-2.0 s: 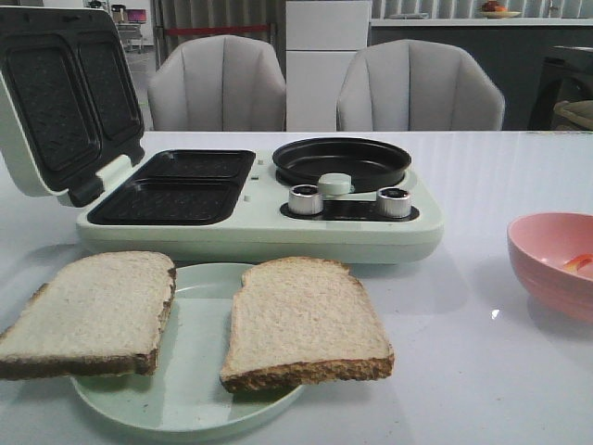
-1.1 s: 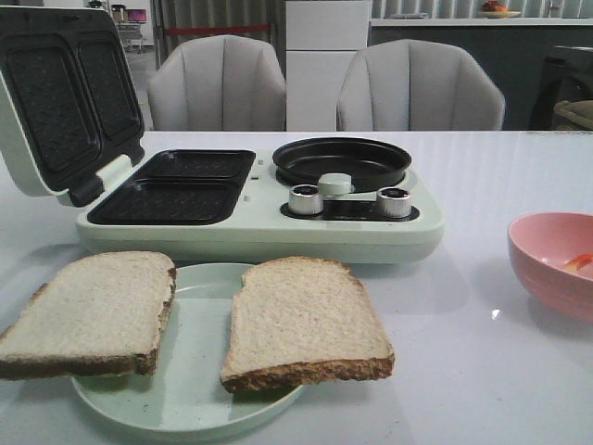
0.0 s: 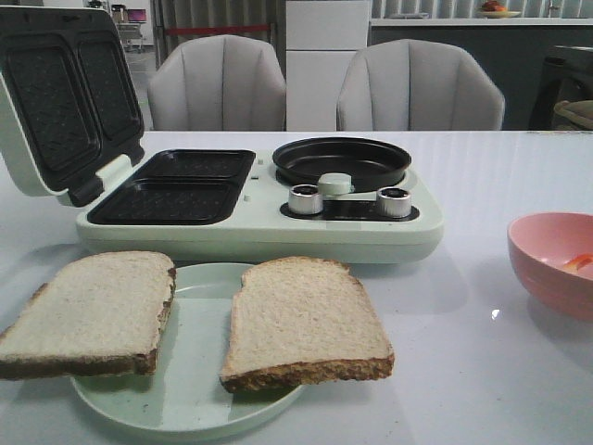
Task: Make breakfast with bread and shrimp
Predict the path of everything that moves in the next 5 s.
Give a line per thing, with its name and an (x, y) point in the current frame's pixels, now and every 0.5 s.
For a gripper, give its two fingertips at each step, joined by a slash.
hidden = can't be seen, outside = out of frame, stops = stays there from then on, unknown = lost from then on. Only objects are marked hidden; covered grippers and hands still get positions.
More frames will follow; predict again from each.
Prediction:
bread slice with dark crust: (91, 313) (91, 313) (91, 313) (91, 313) (91, 313) (92, 308) (93, 302) (95, 297) (115, 187) (140, 102) (180, 129)
robot's left gripper: outside outside outside outside outside (6, 281)/(7, 374) (25, 288)/(27, 352) (31, 308)/(32, 337) outside/(1, 223) (44, 44)/(55, 70) (133, 76)/(139, 96)

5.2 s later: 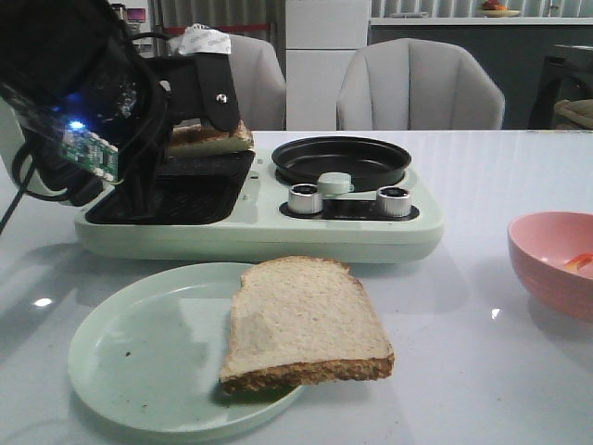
bread slice with dark crust: (196, 139) (198, 142) (197, 143) (198, 150) stops
robot's left gripper: (151, 99)/(156, 117) (155, 106)/(160, 121) (162, 109)/(168, 128) (157, 94)/(166, 127) (112, 49)/(125, 89) (30, 22)/(67, 63) outside outside stops
robot's right gripper: outside outside outside outside outside outside outside outside (372, 270)/(447, 311) (313, 300)/(381, 337) (300, 306)/(365, 342)

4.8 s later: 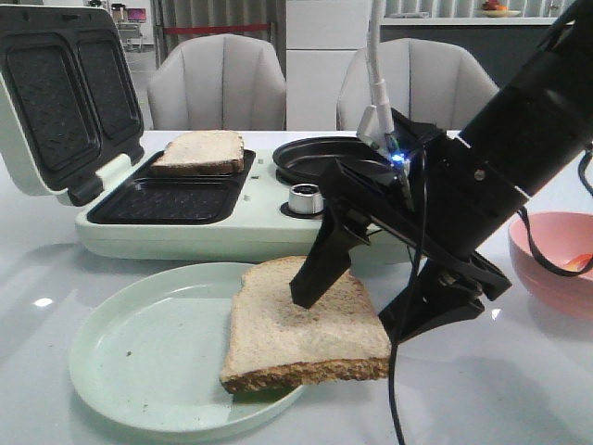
bread slice with golden crust: (305, 323) (288, 327) (279, 222) (218, 166) (154, 150) (156, 189) (160, 194) stops
robot's right gripper: (303, 301)/(369, 336) (311, 316)/(353, 339) (311, 224)/(335, 240) (218, 70)/(240, 92) (169, 124)/(194, 148) (189, 72)/(222, 106) (343, 18)/(378, 30) outside outside outside outside

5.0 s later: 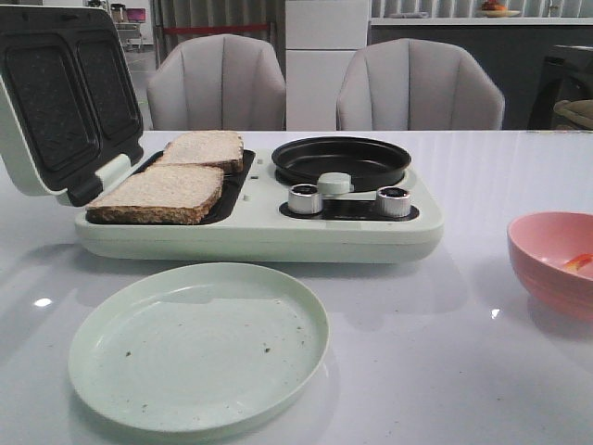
mint green sandwich maker lid: (65, 102) (65, 102) (80, 101) (94, 100) (168, 143) (173, 162) stops
robot's left gripper: outside outside outside (10, 23)/(16, 14) outside outside outside outside stops

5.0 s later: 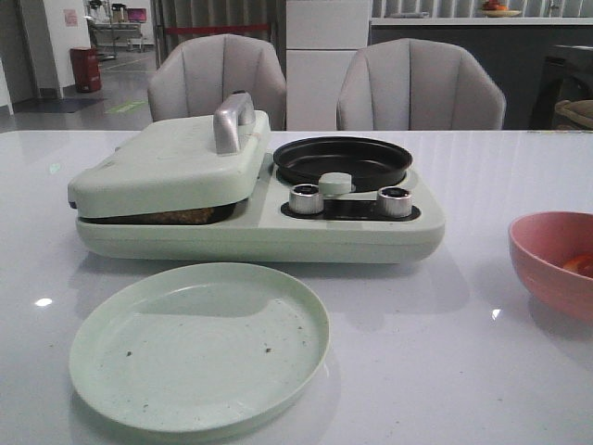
pink bowl: (565, 264) (565, 264) (566, 261) (562, 245) (517, 150) (396, 46) hidden (361, 45) (414, 80) (530, 163) (576, 219)
orange shrimp: (580, 264) (580, 264) (581, 262) (576, 249) (554, 181) hidden hidden (322, 171) stops
robot's right gripper: outside outside outside outside (579, 89)/outside outside outside outside outside outside outside

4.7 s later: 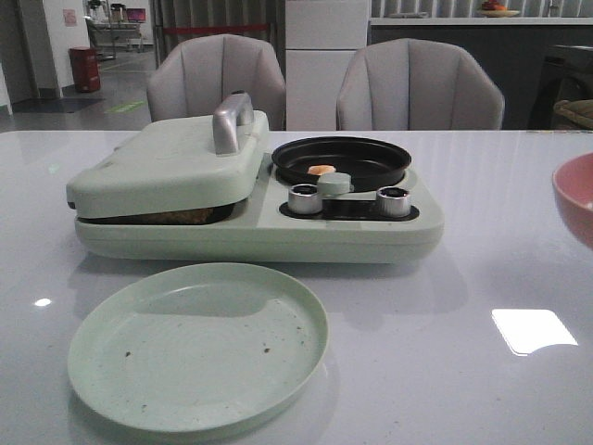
pink bowl: (579, 198) (573, 234) (569, 263) stops

